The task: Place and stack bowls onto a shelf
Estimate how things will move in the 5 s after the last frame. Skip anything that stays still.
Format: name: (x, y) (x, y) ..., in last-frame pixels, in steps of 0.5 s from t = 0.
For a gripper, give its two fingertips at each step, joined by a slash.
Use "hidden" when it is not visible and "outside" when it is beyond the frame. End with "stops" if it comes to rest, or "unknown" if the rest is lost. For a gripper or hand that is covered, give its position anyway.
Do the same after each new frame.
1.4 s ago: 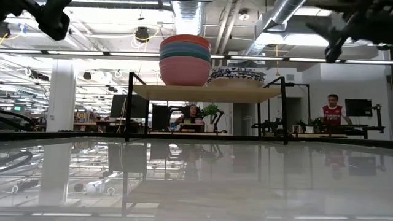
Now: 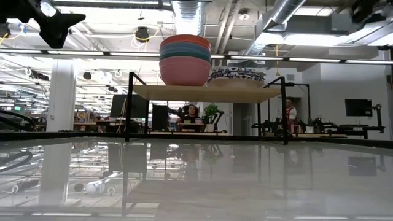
left gripper: (86, 17)/(84, 15) (86, 25)/(84, 23) (87, 33)/(85, 31) (84, 38)/(82, 36) (82, 44)/(80, 41) stops
right gripper: outside outside (321, 28)/(335, 9) (316, 42)/(326, 26) (310, 57)/(317, 43) (309, 60)/(315, 47) stops

